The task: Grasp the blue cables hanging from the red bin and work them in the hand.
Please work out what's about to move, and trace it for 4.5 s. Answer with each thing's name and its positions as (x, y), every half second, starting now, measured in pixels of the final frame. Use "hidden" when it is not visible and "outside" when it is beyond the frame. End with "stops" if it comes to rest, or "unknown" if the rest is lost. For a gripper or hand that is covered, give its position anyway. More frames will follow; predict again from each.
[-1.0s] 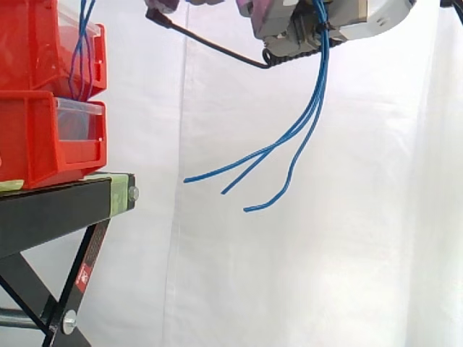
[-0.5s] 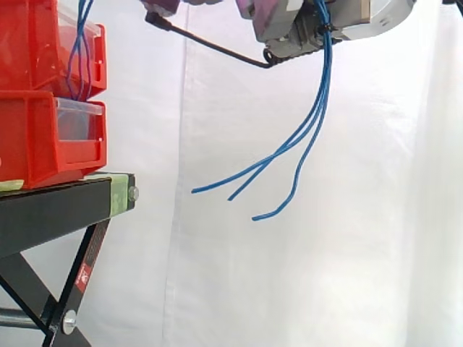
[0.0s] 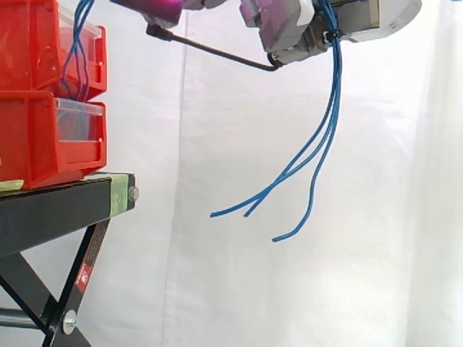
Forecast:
blue cable bundle: (335, 100) (344, 102) (359, 107) (370, 110) stops

